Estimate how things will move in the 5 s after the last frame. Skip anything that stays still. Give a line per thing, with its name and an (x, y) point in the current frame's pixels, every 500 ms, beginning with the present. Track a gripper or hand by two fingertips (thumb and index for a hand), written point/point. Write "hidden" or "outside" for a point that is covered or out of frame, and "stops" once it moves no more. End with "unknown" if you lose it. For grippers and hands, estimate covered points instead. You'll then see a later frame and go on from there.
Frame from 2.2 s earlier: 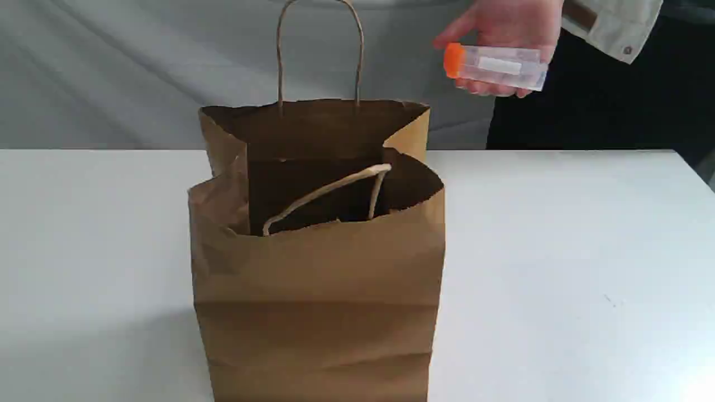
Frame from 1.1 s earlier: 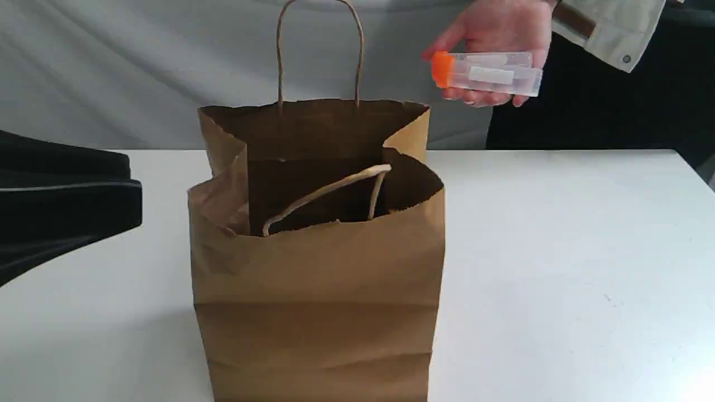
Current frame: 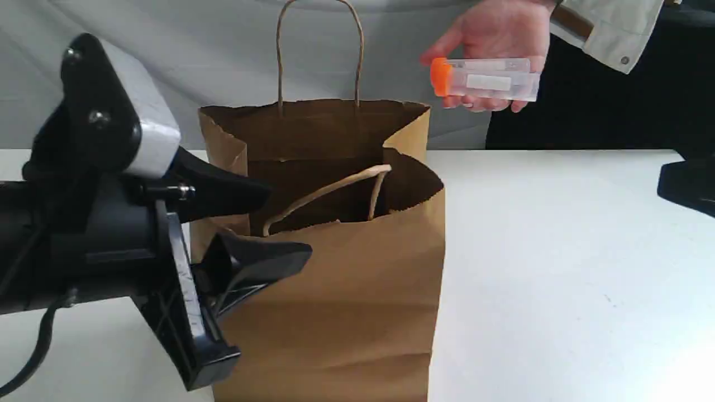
brown paper bag: (318, 255) (318, 253) (318, 252) (324, 256) (321, 257) (324, 258) (326, 259) (332, 256) (326, 246) (288, 252) (268, 250)
clear tube with orange cap: (485, 83) (483, 82) (479, 82) (477, 84) (477, 83) (468, 79) (449, 60) (432, 44) (433, 31) (415, 35) (400, 55)
clear tube with orange cap: (481, 71) (480, 71) (477, 70) (475, 72) (475, 71) (467, 67) (448, 49) (431, 34) (431, 23) (413, 21) (398, 28)
left gripper: (269, 194)/(309, 254) (284, 209)/(303, 236) (296, 224)/(301, 232) (310, 244)/(314, 253) (314, 248)/(318, 258) (315, 247)/(319, 258) (315, 247)/(320, 258) (325, 229)/(328, 240) (355, 195)/(357, 206) (349, 135)/(349, 146) (336, 97)/(336, 108)
right gripper: (663, 170)/(658, 190) (652, 152)/(650, 169) (579, 47)/(581, 63) (454, 69)/(461, 84) (398, 98)/(407, 111) (383, 70)/(393, 84) (380, 112)/(390, 125) (382, 119)/(393, 133) (408, 109)/(417, 121) (397, 141)/(406, 152) (399, 152)/(409, 164)
human hand: (421, 61)/(445, 104) (419, 59)/(442, 103) (416, 57)/(437, 103) (414, 59)/(434, 105) (412, 55)/(435, 103) (408, 54)/(427, 96) (390, 36)/(408, 75) (373, 20)/(388, 64) (372, 10)/(391, 54) (365, 8)/(374, 51) (351, 16)/(366, 74)

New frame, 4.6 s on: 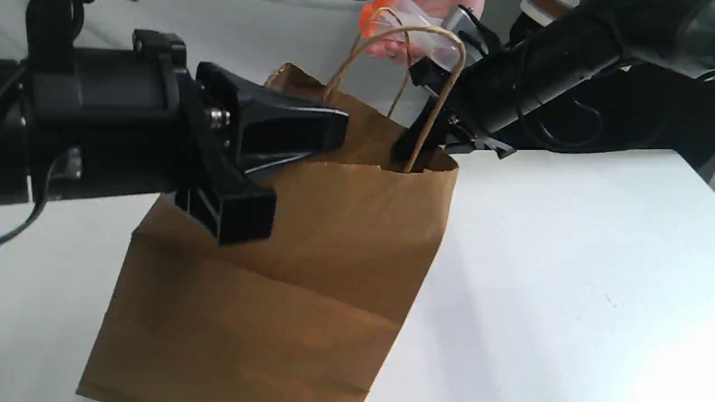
brown paper bag: (279, 255) (265, 249) (251, 242) (256, 238) (273, 235) (306, 206) (330, 193) (324, 211) (314, 219) (306, 221) (303, 221)
clear tube with orange cap: (410, 37) (397, 59) (384, 82) hidden hidden hidden hidden hidden hidden hidden hidden
clear tube with orange cap: (409, 21) (396, 30) (383, 38) hidden hidden hidden hidden hidden hidden hidden hidden
left gripper: (345, 122)/(345, 133) (334, 91)/(334, 102) (322, 60)/(322, 71) (318, 52)/(318, 63) (319, 59)/(319, 70) (313, 71)/(313, 82) (299, 129)/(299, 139) (286, 160)/(286, 171) (273, 157)/(273, 168) (263, 155)/(264, 166) (263, 134)/(262, 148)
right gripper: (393, 150)/(402, 161) (400, 152)/(411, 165) (407, 155)/(419, 169) (414, 150)/(426, 163) (421, 138)/(432, 149) (429, 100)/(439, 110) (417, 78)/(425, 89) (400, 92)/(408, 103) (392, 103)/(400, 114) (385, 111)/(393, 122) (380, 109)/(402, 126)
human hand: (363, 8)/(370, 51) (348, 19)/(365, 80) (333, 29)/(360, 108) (363, 41)/(388, 107) (422, 54)/(439, 86) (472, 77)/(486, 92) (485, 94)/(497, 108) outside outside (382, 56)/(398, 84) outside

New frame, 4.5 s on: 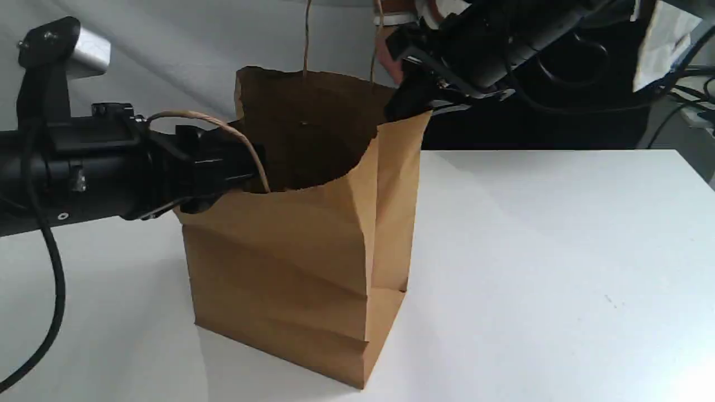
left gripper: (263, 155)/(264, 166) (263, 134)/(262, 148) (264, 114)/(260, 130) (261, 96)/(256, 114) (242, 92)/(241, 109) (232, 134)/(233, 149) (207, 177)/(206, 192) outside outside outside outside
right gripper: (385, 111)/(393, 122) (380, 109)/(402, 126) (375, 107)/(411, 130) (371, 103)/(419, 131) (373, 90)/(423, 113) (388, 78)/(436, 97) (402, 67)/(454, 80) outside outside outside (684, 160)/(689, 171)

